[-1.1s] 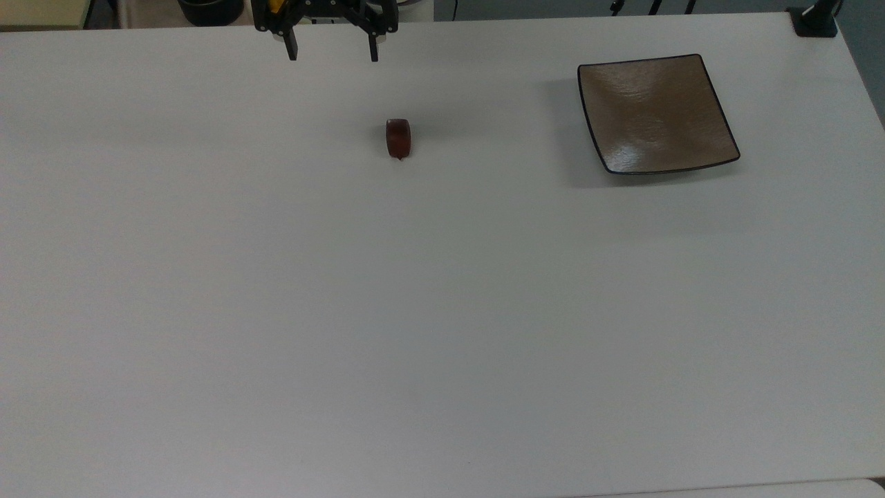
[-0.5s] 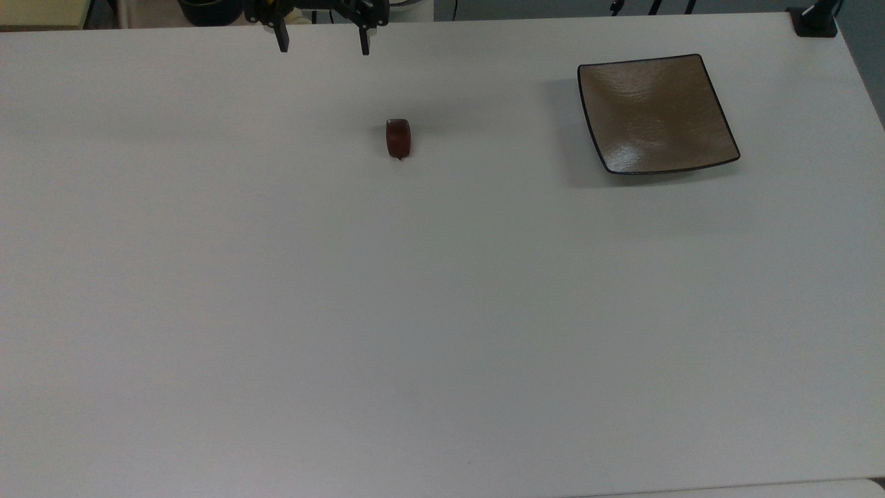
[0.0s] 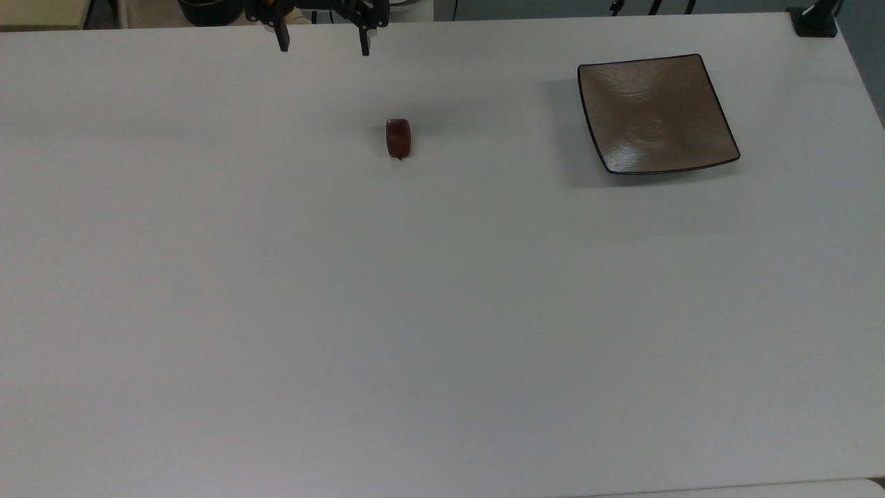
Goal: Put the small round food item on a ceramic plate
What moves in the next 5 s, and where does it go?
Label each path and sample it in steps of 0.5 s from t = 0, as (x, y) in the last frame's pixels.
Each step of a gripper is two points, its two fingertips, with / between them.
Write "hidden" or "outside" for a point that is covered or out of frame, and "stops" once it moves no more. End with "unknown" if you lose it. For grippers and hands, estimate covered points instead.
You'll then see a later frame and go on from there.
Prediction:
small reddish-brown food item: (398, 138) (398, 138) (398, 138) (398, 138) (398, 138) (399, 139) (401, 137) (412, 131) (485, 116) (577, 97) (643, 99)
gripper: (290, 51)/(362, 54) (311, 71)/(380, 71) (354, 96)/(415, 93) (372, 116)/(428, 112) (377, 134)/(430, 130) (390, 137)/(418, 135) (396, 137)/(412, 136) (400, 128)/(418, 126) (478, 117)/(499, 115) (572, 90)/(594, 86) (640, 85)/(666, 79)

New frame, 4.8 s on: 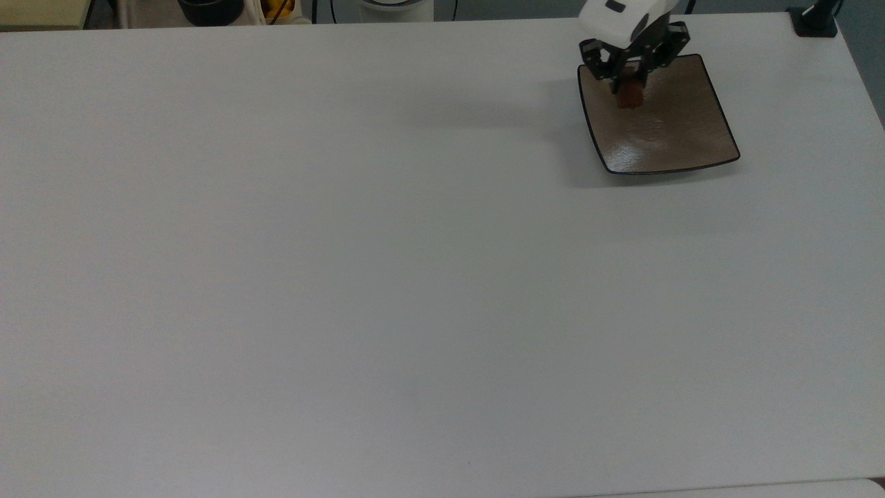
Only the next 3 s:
small reddish-brown food item: (629, 89) (671, 121) (661, 136) stops
gripper: (620, 86)/(644, 81) (635, 89)/(682, 78) (631, 88)/(692, 74) (610, 81)/(670, 68) (500, 60)/(560, 55) (352, 52)/(422, 64) (300, 39)/(371, 47)

